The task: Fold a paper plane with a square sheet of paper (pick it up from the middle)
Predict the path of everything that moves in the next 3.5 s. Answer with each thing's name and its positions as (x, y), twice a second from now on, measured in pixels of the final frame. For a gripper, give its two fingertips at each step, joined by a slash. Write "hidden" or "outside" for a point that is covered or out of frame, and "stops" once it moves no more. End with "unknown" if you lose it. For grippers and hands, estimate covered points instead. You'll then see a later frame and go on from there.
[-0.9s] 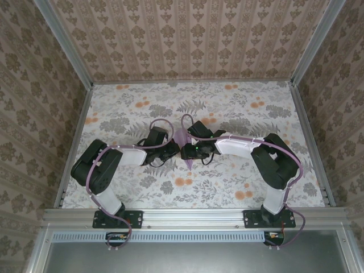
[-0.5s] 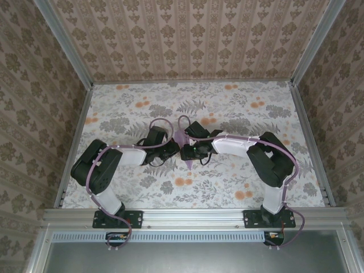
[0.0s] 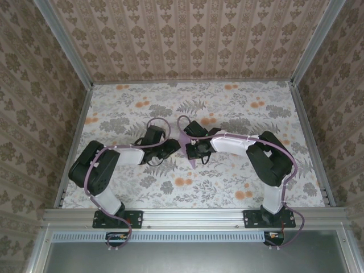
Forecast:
purple paper plane: (188, 144) (195, 142) (196, 133) (197, 123) (197, 120) stops
robot's left gripper: (174, 150)/(179, 147) (156, 153)/(169, 145) (147, 155)/(163, 146) (136, 151)/(153, 142) (132, 150)/(149, 141) (120, 137)/(138, 128) (98, 133)/(118, 126) (108, 133)/(128, 132)
robot's right gripper: (191, 155)/(192, 155) (197, 152)/(200, 151) (196, 152)/(199, 152) (196, 133)/(197, 133) (198, 131)/(200, 131) (195, 121)/(204, 121) (233, 111)/(254, 114) (249, 126)/(270, 129)

